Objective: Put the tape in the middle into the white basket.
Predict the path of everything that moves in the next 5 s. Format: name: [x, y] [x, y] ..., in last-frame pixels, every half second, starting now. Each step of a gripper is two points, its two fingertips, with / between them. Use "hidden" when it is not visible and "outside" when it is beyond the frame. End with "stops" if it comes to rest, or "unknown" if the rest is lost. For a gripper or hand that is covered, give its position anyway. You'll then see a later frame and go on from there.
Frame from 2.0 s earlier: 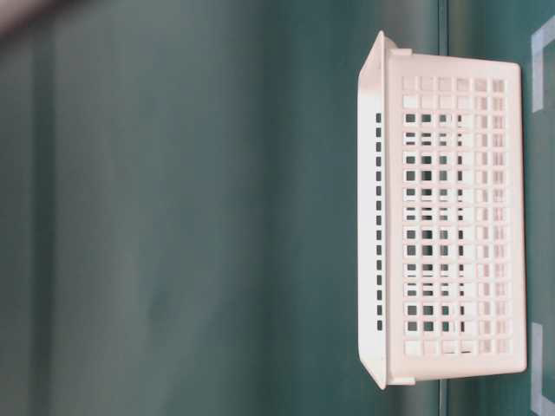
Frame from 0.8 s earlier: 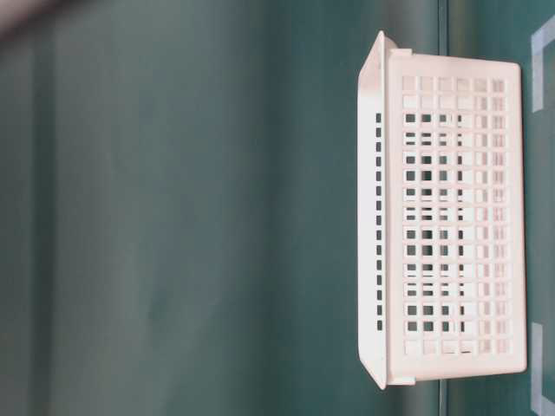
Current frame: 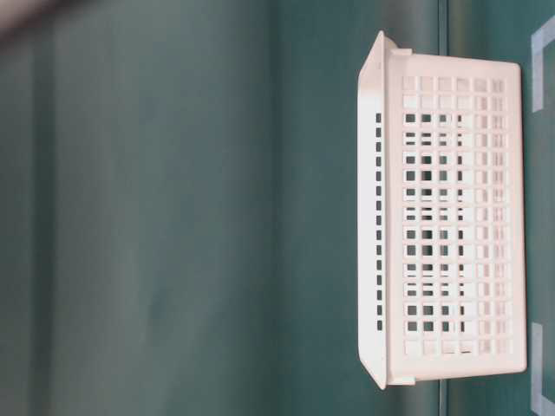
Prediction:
robot's right gripper: outside/[253, 18] [275, 9]/[278, 52] [309, 65]/[306, 96] [378, 106]/[368, 126] [434, 134]/[415, 152] [479, 170]/[451, 181] [536, 198]/[500, 203] outside/[539, 221] outside outside outside

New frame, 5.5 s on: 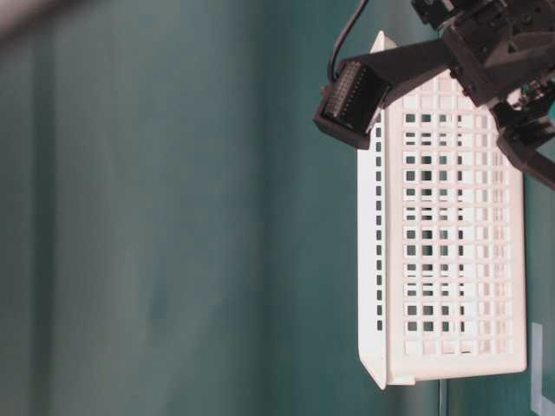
teal tape roll: hidden hidden hidden hidden hidden [514, 239] [421, 223] [409, 215] [369, 214] [357, 197] [346, 181]
robot's right gripper: outside outside outside outside outside [539, 278]/[522, 261] [415, 271]/[416, 255] [408, 263]/[410, 246] [365, 263]/[369, 244] [336, 234]/[339, 213] [327, 213]/[330, 190]

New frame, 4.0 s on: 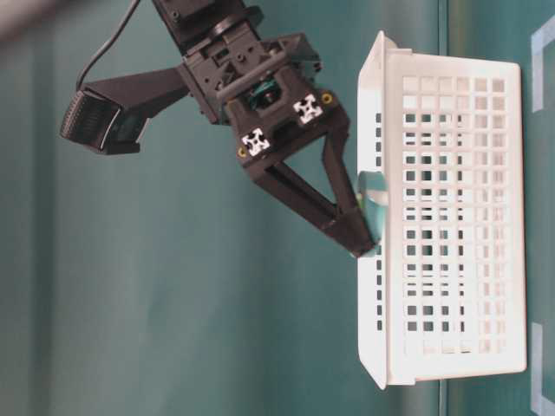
teal tape roll: [369, 214] [358, 198] [346, 181] [350, 167] [421, 163] [492, 160] stops
robot's right gripper: [366, 263]/[370, 244] [336, 235]/[340, 214] [327, 213]/[330, 190] [330, 212]/[333, 189] [336, 212]/[336, 184] [330, 219]/[330, 187] [329, 224]/[329, 194] [345, 219]/[342, 200] [345, 161]/[343, 163] [337, 107]/[333, 117] outside/[311, 29]

